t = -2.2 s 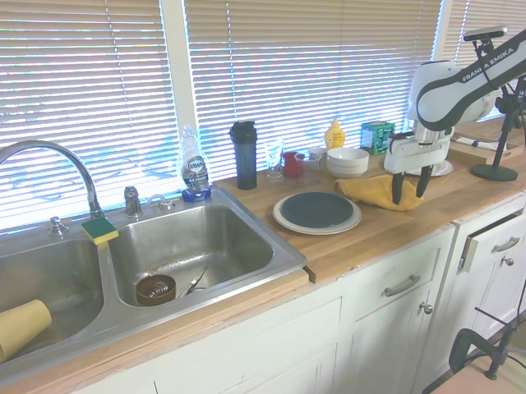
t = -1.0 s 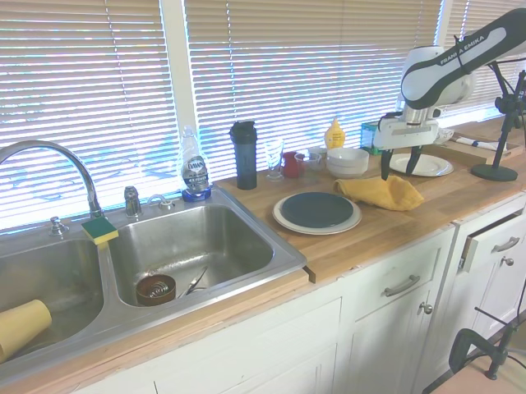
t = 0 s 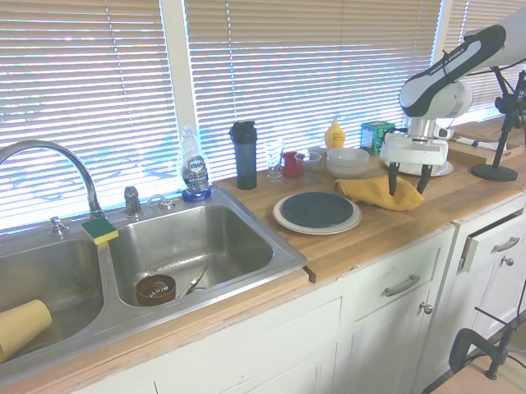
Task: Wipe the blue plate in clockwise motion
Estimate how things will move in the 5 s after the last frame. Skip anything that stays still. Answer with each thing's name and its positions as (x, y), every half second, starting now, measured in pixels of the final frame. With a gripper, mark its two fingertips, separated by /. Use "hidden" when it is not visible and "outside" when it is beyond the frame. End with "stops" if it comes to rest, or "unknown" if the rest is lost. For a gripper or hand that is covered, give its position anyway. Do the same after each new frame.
yellow cloth: (381, 192) (381, 192) (381, 192) (381, 192) (381, 192) (380, 191) (382, 183) (374, 165) (339, 164) (327, 183) (336, 199)
gripper: (415, 198)/(392, 197) (402, 198)/(381, 196) (398, 198)/(376, 196) (396, 197)/(377, 196) (392, 197)/(381, 196) (387, 196)/(385, 196) (383, 178)/(383, 178) (372, 146)/(372, 146) (335, 135)/(335, 135) (319, 162)/(319, 162) (343, 188)/(343, 188)

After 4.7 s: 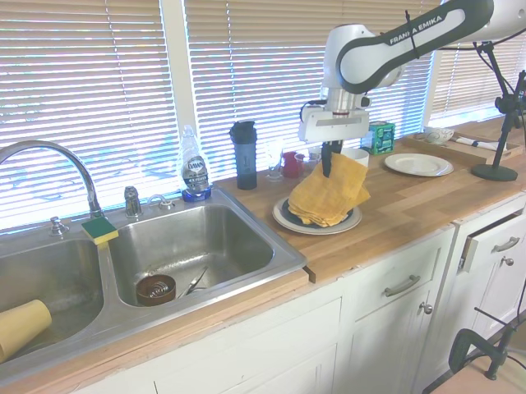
yellow cloth: (329, 191) (341, 205) (342, 213) (331, 213) (316, 206) (320, 197) (333, 201) (330, 210) (322, 213) (309, 205) (316, 199)
gripper: (328, 174)/(328, 174) (353, 198)/(353, 198) (356, 216)/(356, 216) (333, 211)/(333, 211) (313, 207)/(313, 207) (323, 196)/(323, 196) (342, 201)/(342, 201) (338, 215)/(338, 215) (318, 216)/(318, 216) (309, 205)/(309, 205) (321, 200)/(321, 200)

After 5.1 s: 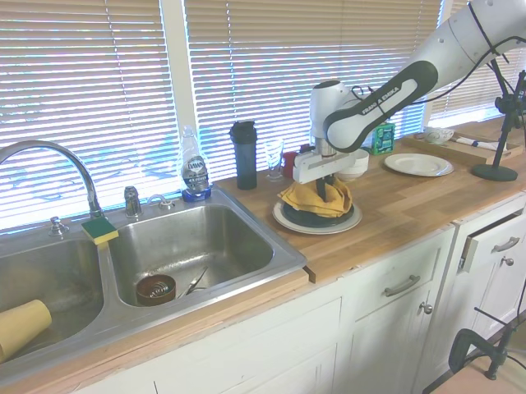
yellow cloth: (317, 198) (322, 199) (327, 201) (334, 199) (355, 182) (376, 166) (387, 167) (388, 181) (392, 190) (397, 196) (397, 198)
gripper: (324, 200)/(324, 200) (342, 208)/(342, 208) (336, 213)/(336, 213) (338, 187)/(338, 187) (349, 157)/(349, 157) (371, 141)/(371, 141) (381, 146)/(381, 146) (381, 162)/(381, 162) (395, 181)/(395, 181) (406, 193)/(406, 193) (408, 198)/(408, 198)

